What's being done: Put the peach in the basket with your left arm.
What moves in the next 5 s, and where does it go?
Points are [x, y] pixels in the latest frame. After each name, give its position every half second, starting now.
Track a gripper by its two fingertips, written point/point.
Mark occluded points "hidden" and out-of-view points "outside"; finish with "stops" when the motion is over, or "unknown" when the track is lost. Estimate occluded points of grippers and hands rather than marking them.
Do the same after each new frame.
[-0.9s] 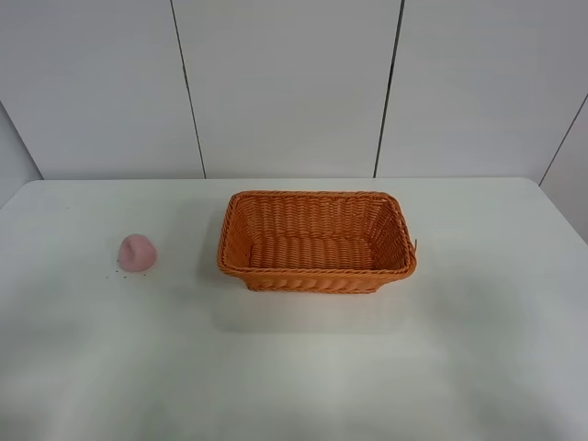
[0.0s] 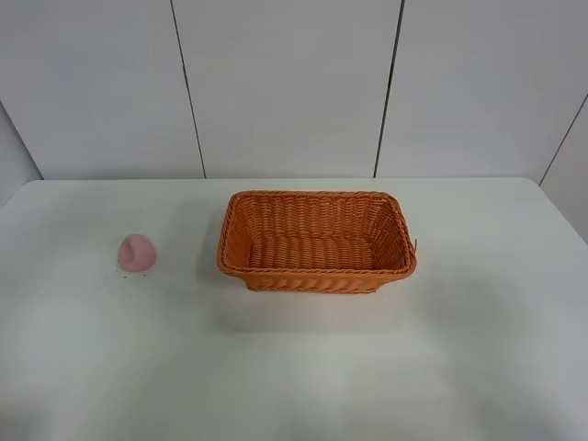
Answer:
pink peach: [137, 253] [137, 253] [137, 253] [137, 253] [193, 237] [251, 221] [302, 214] [310, 256] stops
black robot gripper: outside outside outside [119, 257]/[156, 255] [178, 238]/[208, 240] [241, 218]/[262, 223] [293, 206]/[312, 216] [296, 239]/[336, 259] [218, 212]/[262, 222] [137, 183]/[183, 181] [88, 165]/[136, 157]

